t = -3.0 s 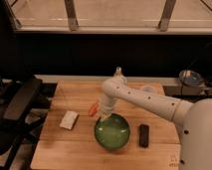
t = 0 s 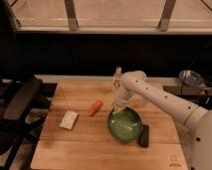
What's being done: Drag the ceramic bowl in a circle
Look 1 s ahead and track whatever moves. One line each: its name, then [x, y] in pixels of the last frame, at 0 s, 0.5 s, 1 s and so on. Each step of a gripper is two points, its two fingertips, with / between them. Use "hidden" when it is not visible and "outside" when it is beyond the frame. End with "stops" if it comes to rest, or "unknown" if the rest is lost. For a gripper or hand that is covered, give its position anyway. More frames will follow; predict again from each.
green ceramic bowl: [125, 125] [116, 129] [103, 126]
robot's right gripper: [113, 113]/[112, 112] [106, 118]/[105, 117] [88, 117]/[87, 117]

